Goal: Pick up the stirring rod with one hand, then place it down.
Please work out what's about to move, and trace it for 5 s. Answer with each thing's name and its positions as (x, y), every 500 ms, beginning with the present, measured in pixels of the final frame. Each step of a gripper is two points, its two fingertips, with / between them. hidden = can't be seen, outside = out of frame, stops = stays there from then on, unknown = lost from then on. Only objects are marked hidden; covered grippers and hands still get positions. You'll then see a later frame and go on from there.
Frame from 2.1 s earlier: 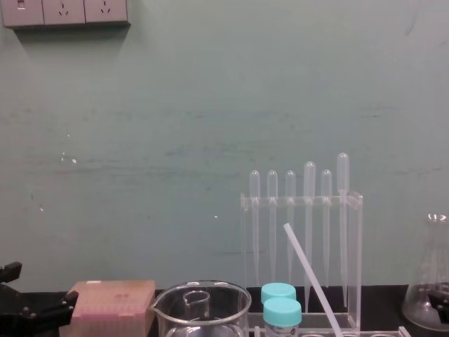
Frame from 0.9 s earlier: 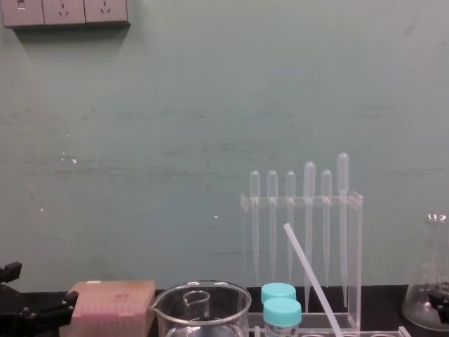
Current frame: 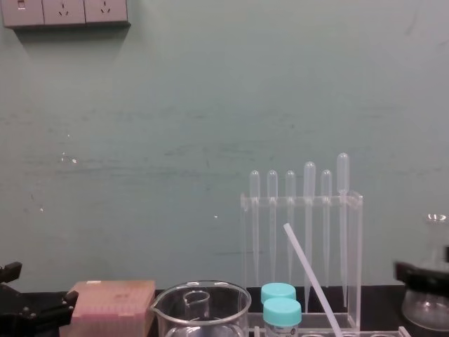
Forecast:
translucent white stirring rod: (330, 315) (330, 315) (330, 315) (330, 315) (330, 315) (330, 315) (332, 314) (343, 237) (355, 160) (371, 127) (382, 122)
right black gripper: (397, 271)/(447, 255) (316, 242)/(360, 231) (271, 257)/(314, 245) (267, 263)/(310, 251) (270, 262)/(306, 252) (281, 259)/(297, 254) (288, 258)/(294, 256) (310, 179)/(316, 176) (332, 101)/(339, 97) (351, 65)/(358, 62) (362, 60)/(368, 56)

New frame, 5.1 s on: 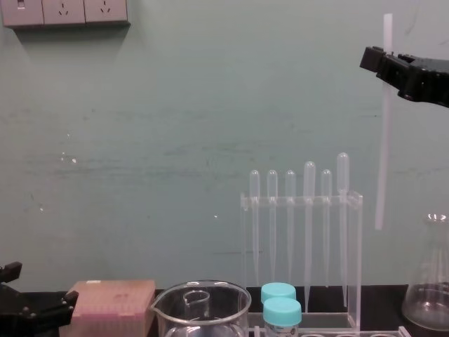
translucent white stirring rod: (384, 121) (384, 127) (387, 129) (386, 133) (384, 136) (383, 139) (376, 158) (366, 190) (358, 221) (352, 252) (346, 282)
right black gripper: (364, 59)/(370, 55) (363, 65)/(369, 62) (364, 67)/(370, 64) (363, 71)/(370, 68) (362, 75)/(368, 72) (361, 77)/(367, 74) (353, 95)/(360, 92) (342, 125)/(348, 121) (332, 155)/(338, 151) (324, 186)/(331, 182) (317, 216)/(323, 212)

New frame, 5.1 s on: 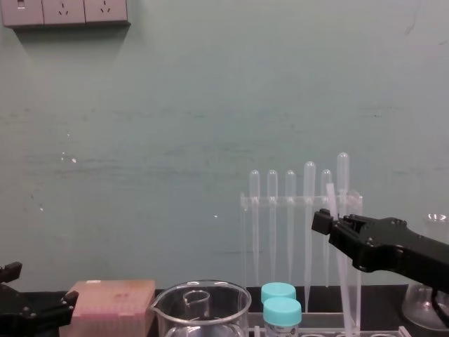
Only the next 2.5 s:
translucent white stirring rod: (344, 289) (339, 299) (333, 309) (330, 315) stops
right black gripper: (315, 223)/(321, 218) (312, 230)/(322, 224) (309, 238)/(322, 229) (302, 243)/(325, 230) (358, 224)/(403, 209) (435, 293)/(448, 277)

